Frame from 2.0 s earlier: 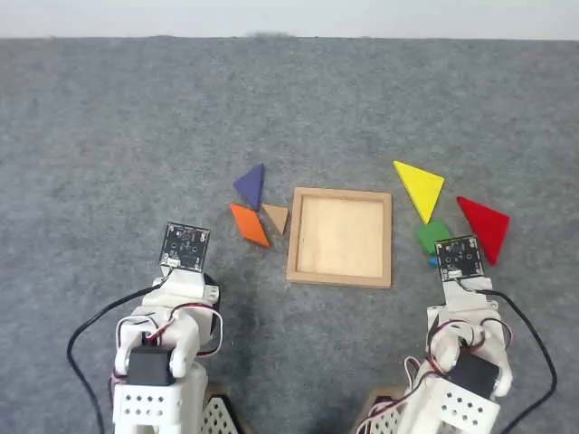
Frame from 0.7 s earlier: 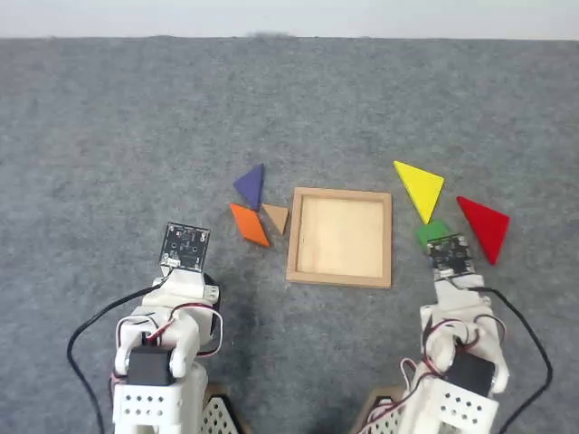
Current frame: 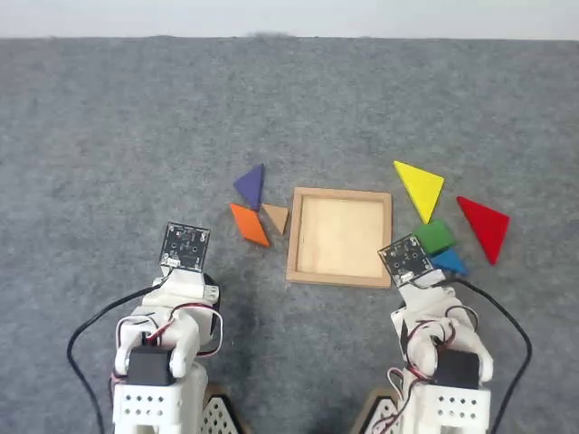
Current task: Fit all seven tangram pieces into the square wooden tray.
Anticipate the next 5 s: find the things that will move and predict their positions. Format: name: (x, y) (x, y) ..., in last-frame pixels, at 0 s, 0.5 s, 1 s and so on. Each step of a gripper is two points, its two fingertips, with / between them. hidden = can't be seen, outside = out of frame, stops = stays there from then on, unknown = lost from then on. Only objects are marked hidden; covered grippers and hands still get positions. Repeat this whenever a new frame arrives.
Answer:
large red triangle: (487, 226) (487, 226) (487, 226) (487, 226) hidden (487, 226) (487, 226) (487, 226) (490, 228) (504, 238) (521, 252)
right gripper: (416, 298)/(423, 296) (436, 297)/(443, 296) (442, 291)/(449, 290) (453, 263)/(461, 261) (464, 220)/(479, 216) (471, 217)/(496, 214) (471, 220)/(500, 216) (470, 222)/(500, 215) (473, 225)/(503, 216) (488, 231)/(514, 225) (512, 241)/(533, 236)

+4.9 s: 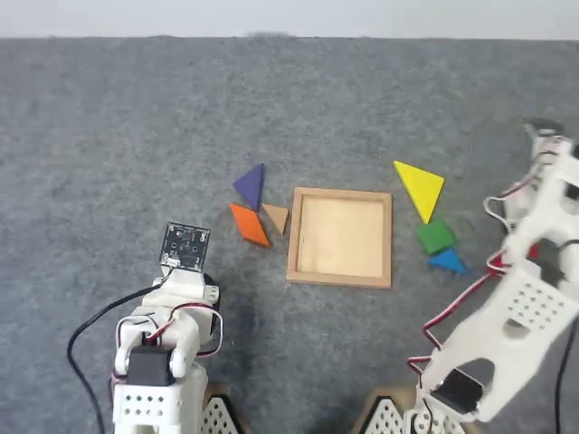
large red triangle: (521, 250) (520, 259) (519, 259) (518, 260) (516, 260) (509, 259) (508, 262) (506, 264) (503, 266) stops
right gripper: (509, 241)/(531, 235) (520, 241)/(541, 241) (503, 238)/(528, 245) (494, 243)/(526, 254) (495, 244)/(524, 254) (493, 243)/(519, 252) (489, 236)/(516, 247) (485, 234)/(514, 246) (483, 239)/(513, 253) (484, 245)/(513, 258) (484, 250)/(512, 263)

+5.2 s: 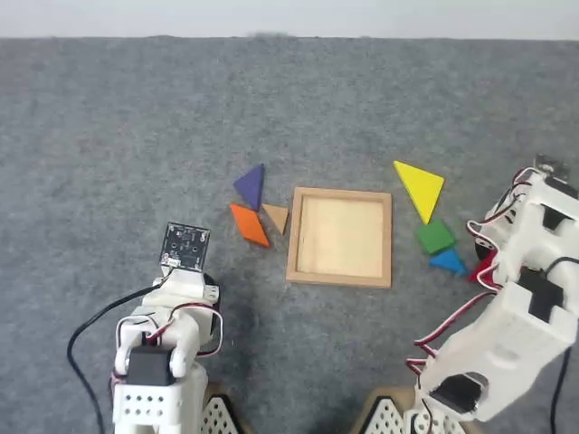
large red triangle: (500, 268) (497, 268) (497, 269) (495, 267) (493, 265) (494, 265) (493, 262) (491, 258) (493, 258) (496, 258) (500, 259)
right gripper: (484, 252)/(511, 265) (475, 241)/(505, 254) (474, 244)/(504, 260) (474, 252)/(504, 267) (475, 255)/(502, 267) (479, 254)/(503, 263) (476, 249)/(501, 257) (471, 240)/(498, 244) (472, 241)/(500, 242) (474, 246)/(504, 247) (474, 239)/(505, 237)

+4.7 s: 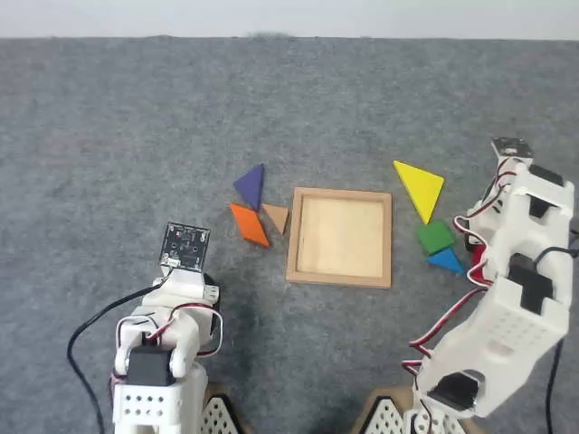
large red triangle: (497, 258) (503, 260) (510, 261) (518, 261) (522, 263) (525, 266) (529, 269) (527, 273) (523, 276) (520, 280) (520, 281)
right gripper: (475, 247)/(505, 248) (473, 233)/(506, 231) (486, 239)/(517, 236) (498, 246)/(529, 242) (503, 249)/(533, 245) (507, 253)/(535, 248) (511, 256)/(538, 251) (510, 262)/(535, 258) (507, 268)/(532, 266) (504, 275)/(528, 274) (504, 276)/(527, 276)

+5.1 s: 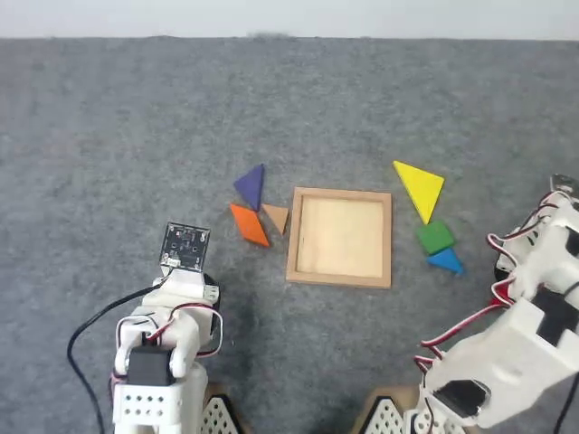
large red triangle: (520, 281) (511, 263) (426, 216) (363, 219) (322, 223) (317, 225) (315, 229) (314, 233) stops
right gripper: (505, 276)/(527, 276) (498, 256)/(520, 258) (413, 211)/(435, 211) (350, 215)/(372, 213) (309, 218)/(331, 216) (304, 220)/(327, 218) (302, 224)/(325, 219) (308, 228)/(330, 222) (321, 232)/(340, 226) (315, 240)/(332, 234) (334, 223)/(351, 217)

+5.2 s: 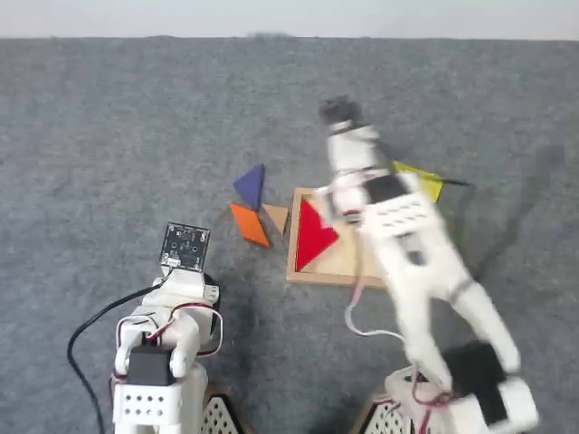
large yellow triangle: (422, 188) (422, 188) (422, 188) (422, 188) (424, 190) (434, 196) (453, 201) (456, 200) stops
green square: hidden (435, 237) (435, 237) (435, 237) (435, 238) (437, 244) (440, 254) stops
small blue triangle: hidden (446, 260) hidden hidden hidden hidden (459, 274) stops
right gripper: (346, 212)/(364, 206) (408, 205)/(433, 194) (413, 200)/(439, 181) (416, 199)/(440, 179) (417, 200)/(440, 181) (425, 204)/(447, 188) (440, 214)/(465, 199) (444, 214)/(469, 201) (445, 212)/(469, 198) (445, 209)/(468, 194) (445, 208)/(468, 193)

